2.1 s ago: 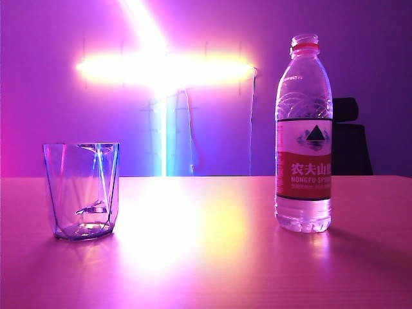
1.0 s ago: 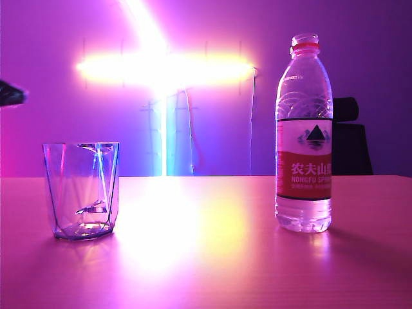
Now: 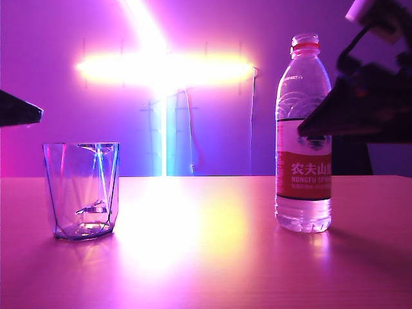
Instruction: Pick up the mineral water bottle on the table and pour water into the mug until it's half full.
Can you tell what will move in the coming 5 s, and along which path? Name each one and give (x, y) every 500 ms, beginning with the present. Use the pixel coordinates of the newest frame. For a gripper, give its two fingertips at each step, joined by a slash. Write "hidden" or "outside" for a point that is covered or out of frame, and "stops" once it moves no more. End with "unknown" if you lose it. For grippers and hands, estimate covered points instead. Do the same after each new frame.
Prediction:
clear water bottle with red label: (304, 134) (304, 134) (304, 134) (295, 118) (272, 88) (212, 98) (177, 108) (171, 114) (172, 116) (171, 120) (179, 119)
robot's left gripper: (49, 116)/(49, 116) (49, 116)/(49, 116) (49, 116)/(49, 116) (49, 116)/(49, 116) (17, 111)/(17, 111) (14, 103)/(14, 103) stops
robot's right gripper: (307, 123)/(351, 132) (278, 161)/(321, 167) (275, 160)/(316, 165) (282, 158)/(308, 163) (248, 110)/(270, 114) (200, 125)/(218, 115) (176, 142)/(189, 121) (185, 148)/(190, 122) (190, 144)/(191, 117) (191, 144)/(188, 117) (199, 140)/(193, 113)

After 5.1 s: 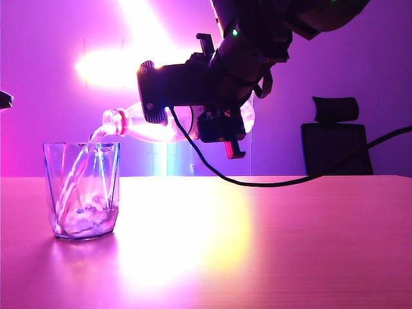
clear water bottle with red label: (180, 119) (182, 120) (181, 118) (180, 115) (176, 112) (175, 109) (194, 109) (228, 116) (274, 134) (263, 134) (264, 134)
robot's right gripper: (201, 140)/(195, 112) (203, 140)/(197, 112) (203, 137)/(197, 110) (202, 135)/(196, 107) (195, 135)/(192, 107) (192, 136)/(197, 109) (183, 133)/(209, 121) (211, 143)/(243, 144) (250, 158)/(281, 161) (232, 159)/(281, 165) (238, 161)/(295, 172)

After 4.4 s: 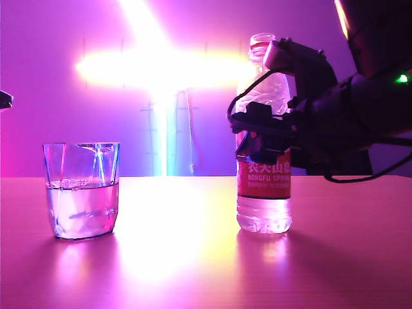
robot's left gripper: (13, 103)/(13, 103) (13, 103)/(13, 103) (2, 106)/(2, 106) outside outside outside outside outside stops
robot's right gripper: (238, 159)/(272, 163) (238, 171)/(293, 179) (259, 146)/(317, 159) (263, 89)/(322, 114) (282, 51)/(340, 86) (342, 27)/(342, 27) outside outside outside outside outside

